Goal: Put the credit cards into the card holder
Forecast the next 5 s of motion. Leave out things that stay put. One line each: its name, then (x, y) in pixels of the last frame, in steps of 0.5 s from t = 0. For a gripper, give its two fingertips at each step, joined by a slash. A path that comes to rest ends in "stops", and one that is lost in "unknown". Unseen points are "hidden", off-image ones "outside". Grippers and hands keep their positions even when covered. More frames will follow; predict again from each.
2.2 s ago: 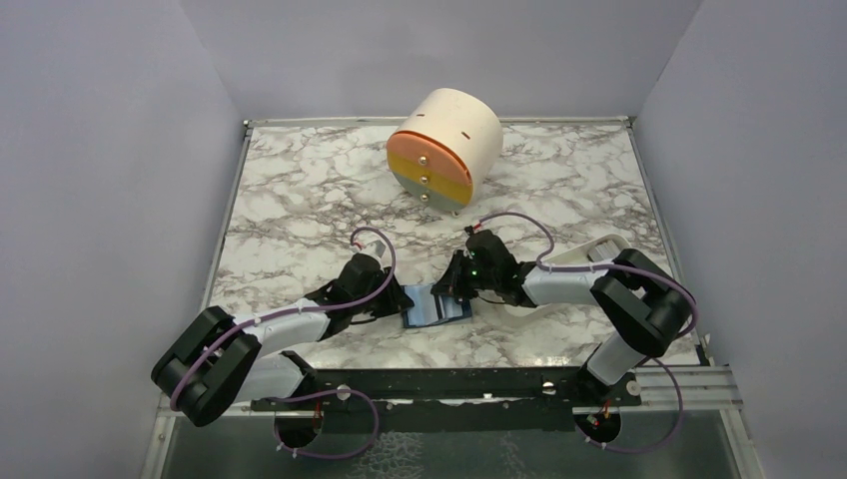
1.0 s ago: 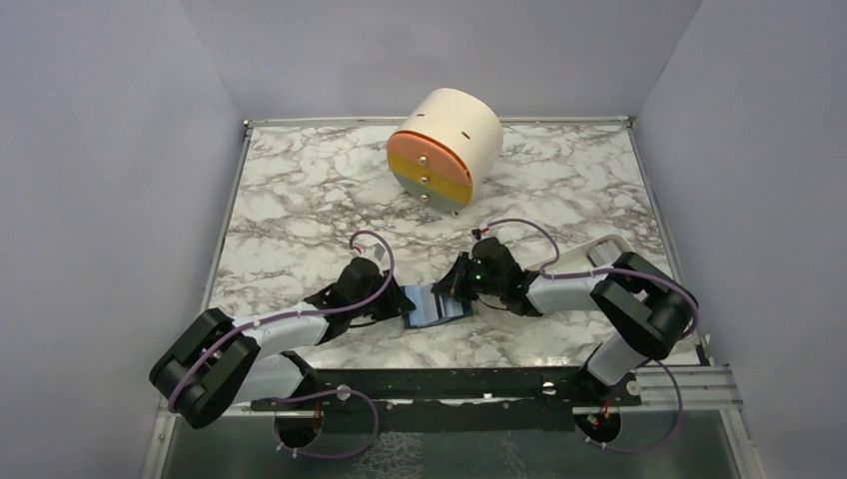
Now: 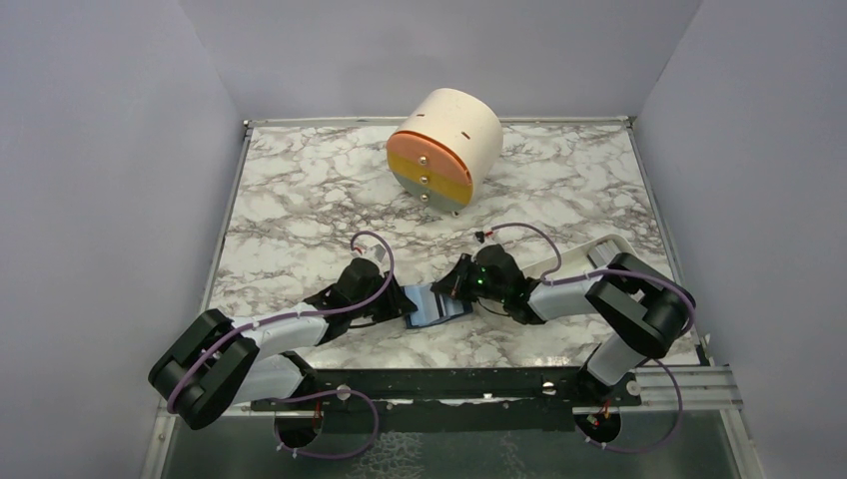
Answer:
robot's right gripper: (432, 288)/(433, 288) (433, 286)/(434, 287) (428, 289)/(436, 291) (423, 282)/(445, 286) (428, 282)/(450, 282) (435, 293)/(451, 294) (443, 300)/(448, 301) (440, 300)/(441, 300) (445, 297)/(446, 298) (441, 293)/(442, 293) (440, 291)/(441, 292)

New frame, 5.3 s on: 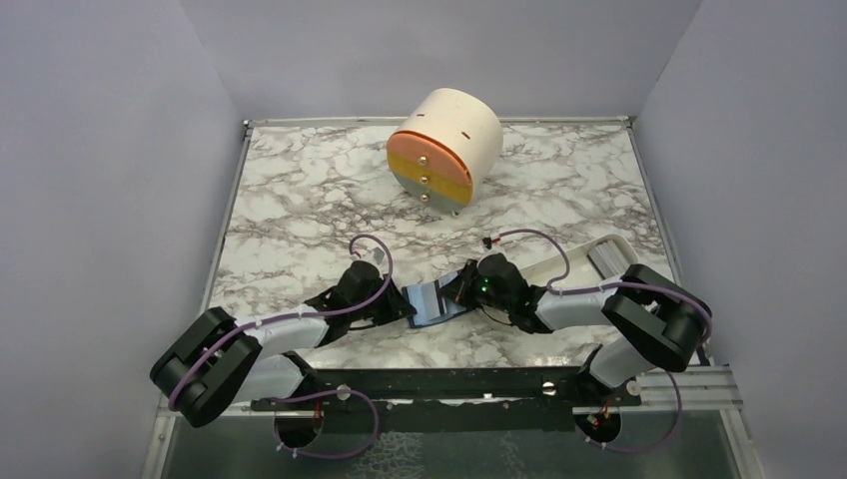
white oblong tray: (574, 269) (574, 269) (573, 270) (571, 272) (570, 273) (568, 274) (566, 276) (564, 277) (566, 283) (570, 292) (570, 294)
robot's right gripper: (438, 291)/(440, 291) (437, 293)/(438, 293) (432, 291)/(444, 294) (430, 294)/(443, 295) (427, 297)/(433, 297) (425, 288)/(438, 287) (452, 249)/(471, 242) (519, 225)/(539, 217) (564, 236)/(583, 227) (584, 248)/(602, 240) (586, 255)/(604, 244)

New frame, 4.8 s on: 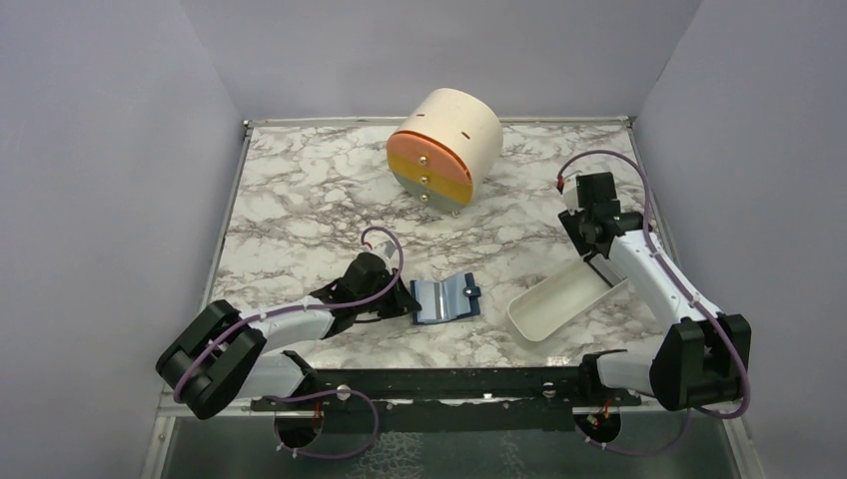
grey card with black stripe: (602, 271) (603, 273) (599, 268) (594, 263) hidden hidden hidden hidden (600, 234) (539, 228) (490, 249)
white oblong tray: (570, 294) (570, 294) (562, 283) (553, 271) (553, 271) (554, 270) (559, 266) (564, 262) stops
stack of grey cards: (605, 270) (606, 273) (602, 267) (598, 262) hidden hidden hidden hidden (610, 251) (610, 251) hidden
robot's left gripper: (419, 307)/(420, 307) (420, 307)/(421, 306) (420, 307)/(421, 307) (420, 307)/(421, 307) (421, 307)/(421, 307) (421, 307)/(421, 307) (421, 308)/(421, 307) (420, 308)/(421, 308) (409, 308)/(421, 306) (407, 289)/(424, 286) (426, 273)/(439, 271)
robot's right gripper: (587, 244)/(606, 235) (583, 260)/(601, 249) (576, 247)/(592, 236) (577, 246)/(595, 236) (586, 260)/(605, 250) (595, 257)/(608, 249) (601, 251)/(605, 248) (586, 243)/(588, 242) (585, 212)/(586, 212) (538, 216)/(540, 216) (496, 235)/(497, 236)

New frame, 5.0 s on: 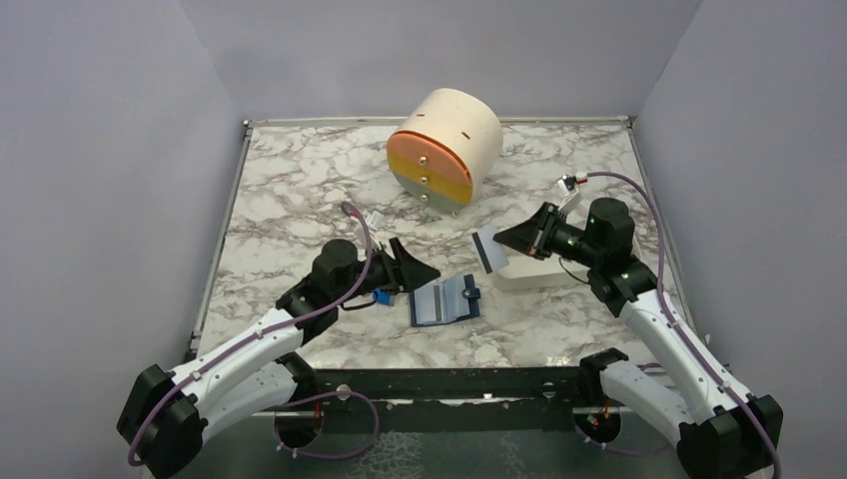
grey card with black stripe: (490, 249) (476, 252) (465, 255) (458, 262) (445, 272) (433, 282) (430, 293) (432, 300) (438, 303) stops
robot's left gripper: (426, 273)/(439, 272) (437, 261)/(446, 259) (443, 259)/(448, 257) (445, 256)/(446, 256) (442, 265)/(442, 265) (425, 275)/(425, 275) (419, 283)/(419, 283) (424, 291)/(424, 291) (432, 295)/(432, 295) stops
robot's right gripper: (496, 235)/(497, 236) (486, 236)/(486, 237) (471, 243)/(471, 243) (464, 248)/(464, 249) (468, 254)/(472, 256) (473, 260)/(481, 262) (450, 275)/(460, 275) (459, 285)/(466, 285) (466, 291)/(473, 290) stops

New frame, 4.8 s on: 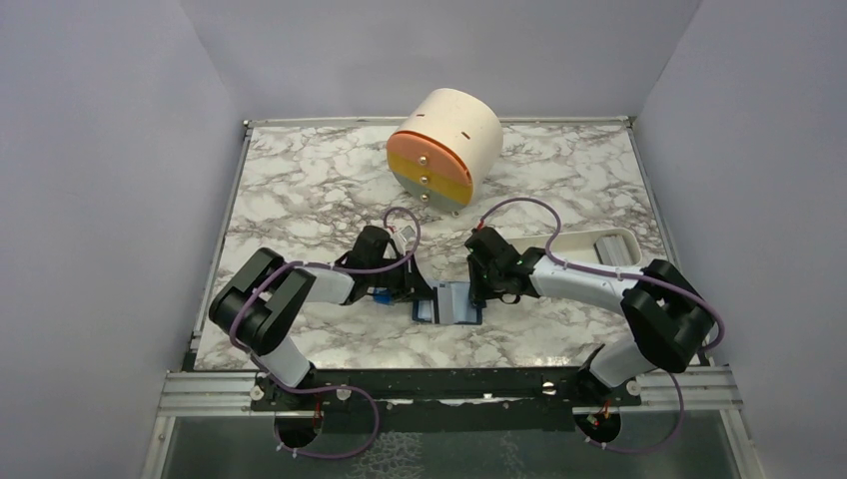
blue card holder: (447, 303) (447, 303) (447, 303) (445, 303) (441, 303) (437, 303) (436, 304) (435, 306) stops
robot's right gripper: (471, 295)/(477, 294) (471, 294)/(477, 294) (471, 294)/(476, 294) (469, 294)/(476, 294) (471, 297)/(480, 297) (472, 302)/(478, 302) (470, 301)/(475, 301) (468, 299)/(473, 299) (462, 290)/(467, 290) (456, 302)/(460, 302) (456, 302)/(459, 302)

